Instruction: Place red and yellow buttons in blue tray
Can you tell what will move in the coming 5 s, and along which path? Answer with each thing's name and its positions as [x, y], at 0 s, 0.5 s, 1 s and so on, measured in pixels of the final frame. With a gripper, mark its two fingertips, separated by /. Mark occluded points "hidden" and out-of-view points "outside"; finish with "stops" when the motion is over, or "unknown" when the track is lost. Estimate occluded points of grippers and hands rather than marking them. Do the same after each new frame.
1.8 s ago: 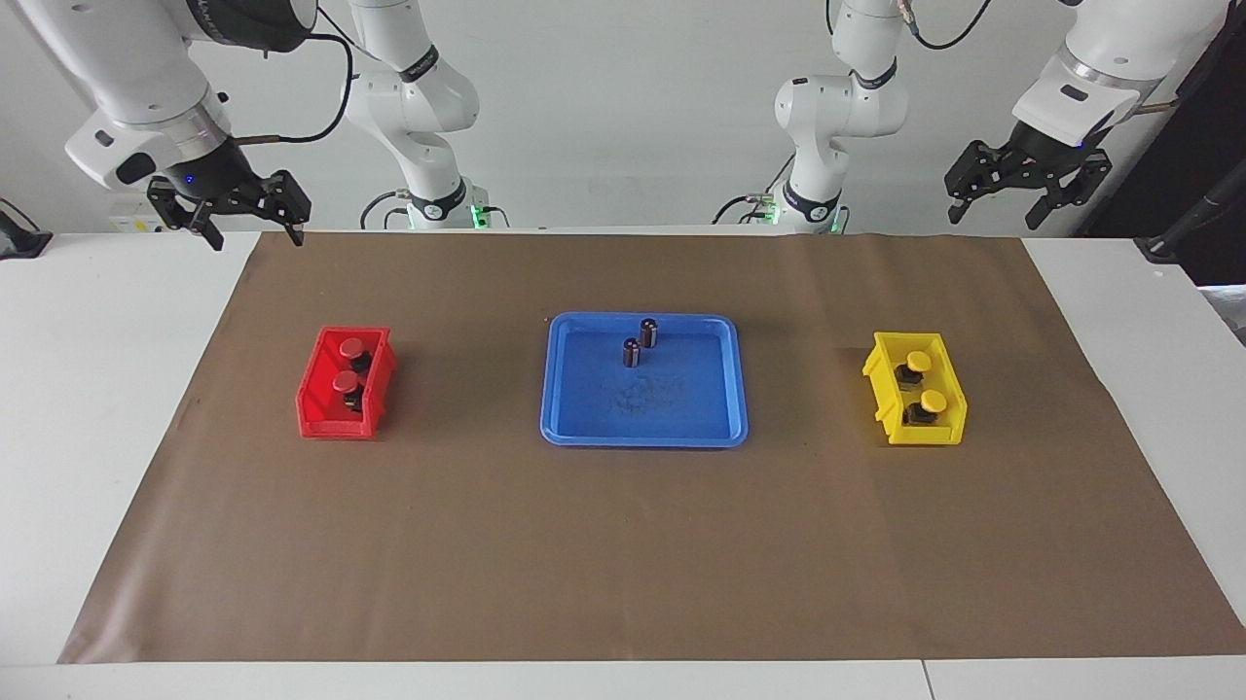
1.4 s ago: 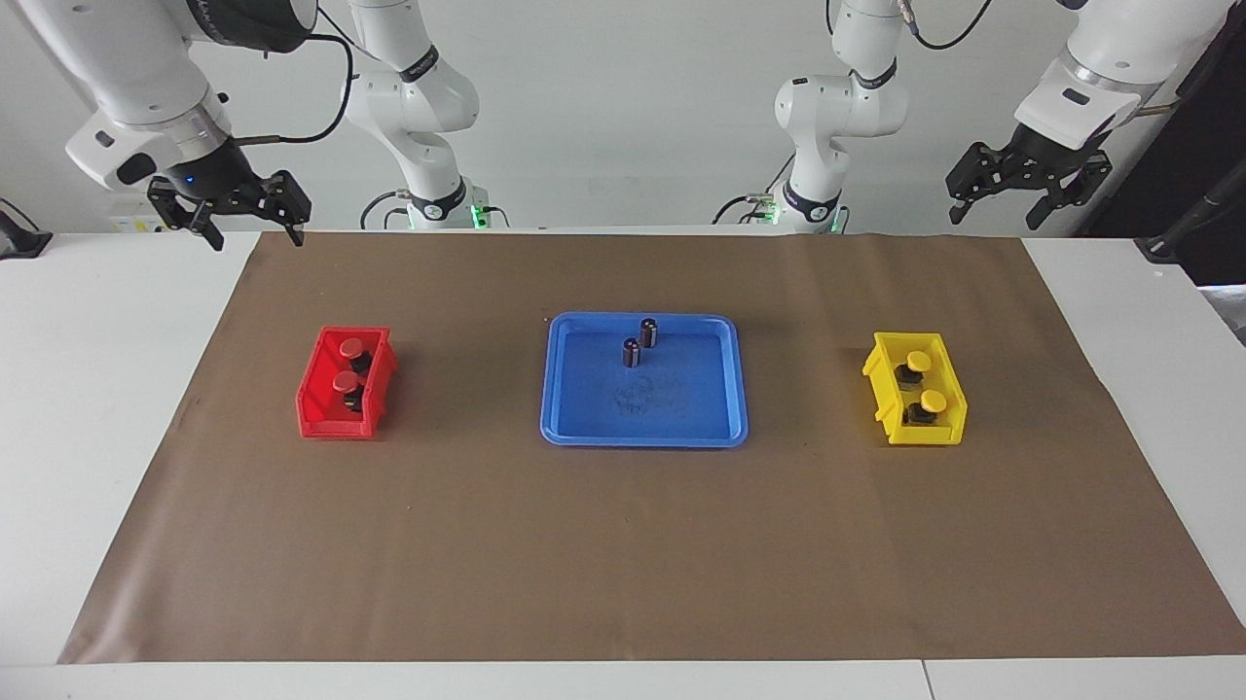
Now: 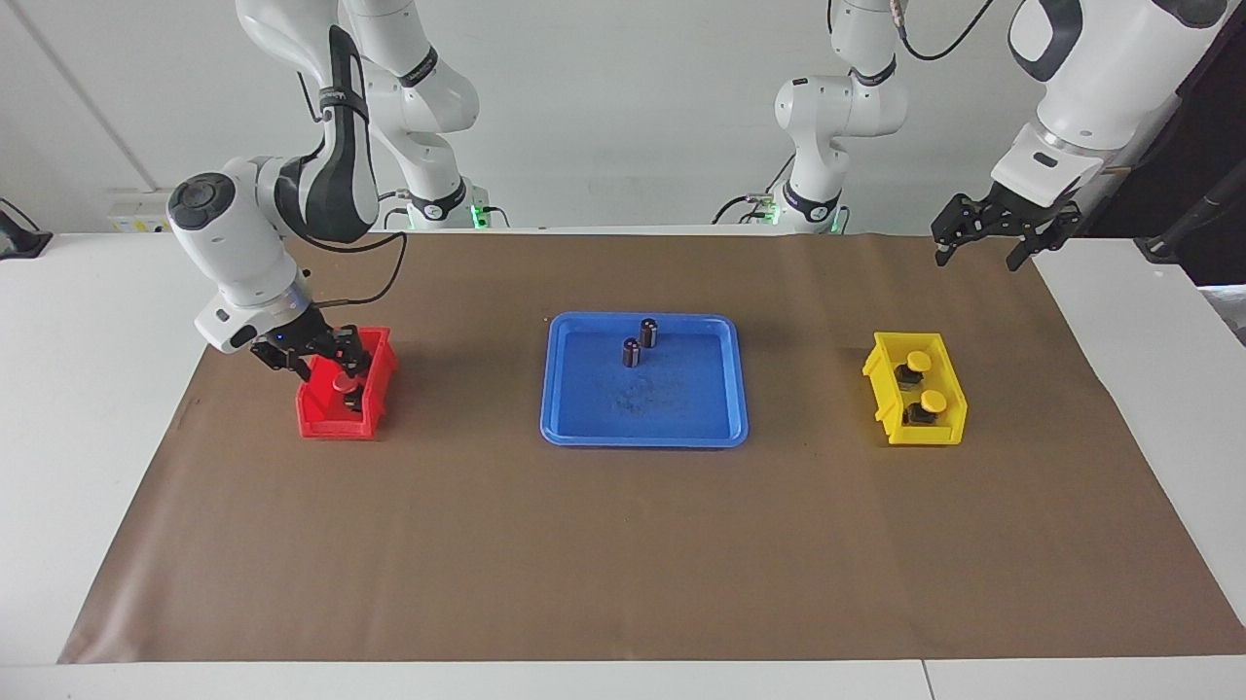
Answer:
red push button: [349, 389] [349, 389] [349, 389] [349, 389] [333, 369] [431, 354] [555, 362] [595, 374] [631, 385] stops
yellow push button: [927, 406] [927, 406] [927, 406] [927, 406] [927, 406] [927, 406] [927, 406] [927, 406] [927, 406] [929, 405] [889, 390]
robot's left gripper: [945, 261]/[1012, 265] [948, 264]/[1012, 260] [946, 264]/[1010, 260] [945, 264]/[1009, 260] [946, 264]/[1009, 260] [958, 308]/[1014, 302] [946, 383]/[993, 377] [928, 399]/[973, 394] [915, 403]/[959, 398] [910, 407]/[948, 402] [934, 376]/[958, 372]
robot's right gripper: [309, 378]/[350, 374] [317, 384]/[357, 381] [323, 385]/[362, 381] [332, 386]/[360, 384] [314, 371]/[341, 366] [390, 349]/[420, 346] [588, 362]/[615, 363] [624, 376]/[648, 377] [613, 379]/[649, 381] [496, 360]/[547, 362] [337, 335]/[385, 329]

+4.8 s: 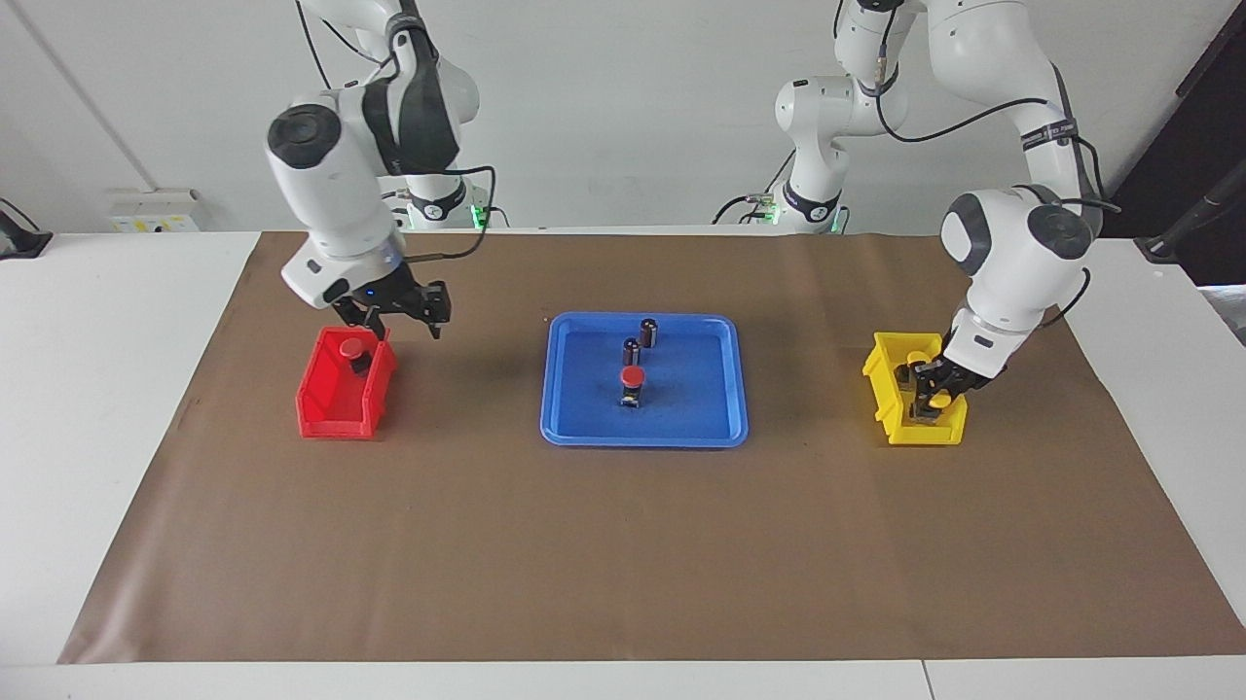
red push button: [356, 354] [356, 354] [356, 354] [356, 354] [356, 354] [354, 353] [351, 352] [375, 346] [517, 366] [574, 381] [571, 387]
yellow push button: [931, 404] [837, 374] [701, 383] [674, 383] stops
yellow push button: [913, 367] [913, 367] [913, 367] [913, 367] [913, 367] [913, 367] [913, 367] [913, 367] [915, 371] [964, 336] [830, 345]
robot's left gripper: [924, 403]/[947, 400] [818, 372]/[842, 368] [688, 385]/[710, 381] [663, 386]/[698, 379] [839, 366]/[895, 360] [922, 368]/[968, 367] [916, 367]/[952, 366] [906, 364]/[942, 362] [903, 370]/[926, 369] [955, 334]/[978, 332] [818, 345]/[840, 341]
robot's right gripper: [383, 337]/[434, 334] [332, 342]/[377, 336] [330, 355]/[373, 349] [332, 357]/[371, 351] [331, 358]/[369, 351] [335, 357]/[372, 351] [342, 358]/[366, 354] [334, 338]/[361, 333] [519, 368]/[545, 367] [564, 381]/[588, 380] [561, 388]/[584, 386]

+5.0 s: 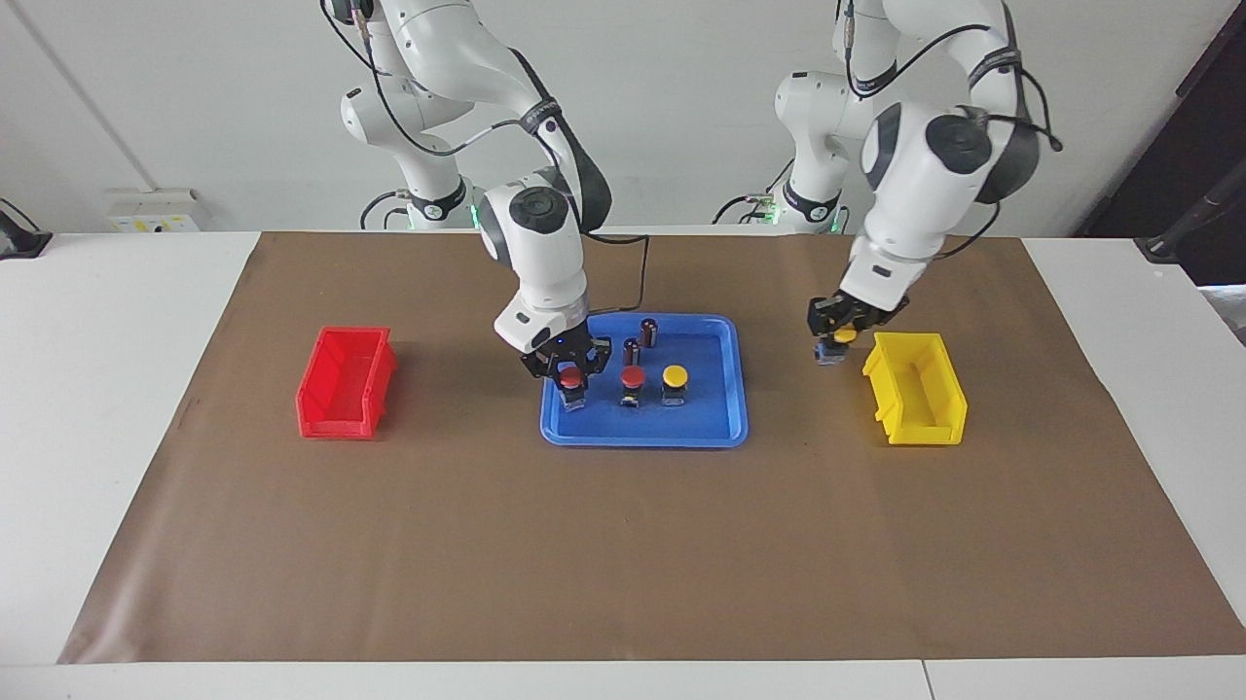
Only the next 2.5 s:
yellow push button: [835, 344] [739, 355] [713, 368] [717, 377] stops
robot's left gripper: [827, 344]/[849, 340] [721, 355]/[741, 351] [702, 372]/[722, 367] [707, 381]/[729, 375] [706, 382]/[755, 370] [806, 354]/[864, 344]
robot's right gripper: [561, 388]/[584, 386] [548, 385]/[598, 382] [397, 347]/[460, 351] [245, 243]/[311, 246] [216, 246]/[287, 250] [220, 246]/[291, 249]

